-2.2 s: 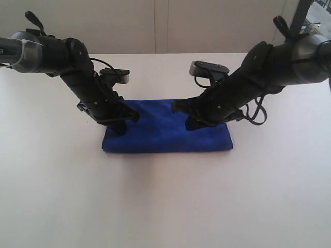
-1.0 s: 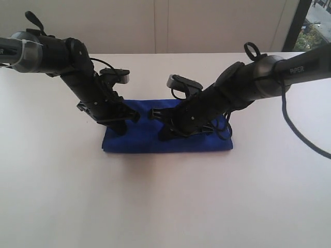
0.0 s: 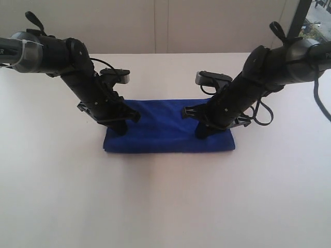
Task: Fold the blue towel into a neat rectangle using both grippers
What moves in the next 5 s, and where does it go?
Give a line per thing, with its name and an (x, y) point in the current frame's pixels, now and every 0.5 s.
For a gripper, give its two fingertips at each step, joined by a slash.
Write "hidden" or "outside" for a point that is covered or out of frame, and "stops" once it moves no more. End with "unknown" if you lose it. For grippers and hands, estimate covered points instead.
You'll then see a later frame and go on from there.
robot's left gripper: (125, 132)/(126, 132) (125, 132)/(126, 132) (125, 132)/(127, 132) (124, 117)/(126, 117) (90, 112)/(92, 112) (84, 126)/(86, 126) (72, 119)/(74, 119) (41, 99)/(43, 99) (9, 84)/(12, 84) (10, 93)/(12, 93) (10, 93)/(12, 93)
robot's right gripper: (197, 137)/(197, 137) (218, 139)/(218, 139) (231, 138)/(231, 138) (233, 116)/(233, 116) (234, 116)/(234, 116) (234, 115)/(235, 115) (245, 102)/(245, 102) (270, 86)/(270, 86) (317, 67)/(318, 67) (322, 66)/(322, 66) (322, 65)/(322, 65)

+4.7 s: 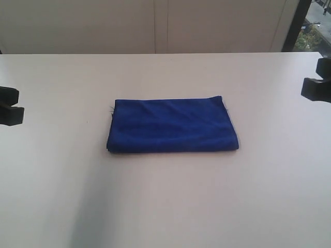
robot's right gripper: (322, 65)/(322, 65) (330, 58)/(330, 58) outside outside outside outside outside outside outside stops

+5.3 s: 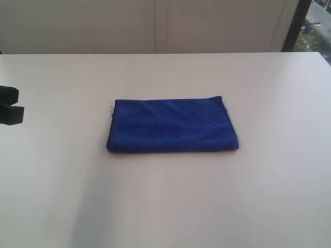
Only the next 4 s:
robot's left gripper: (10, 92)/(12, 93) (10, 92)/(12, 92) (10, 92)/(12, 92) outside outside outside outside outside outside

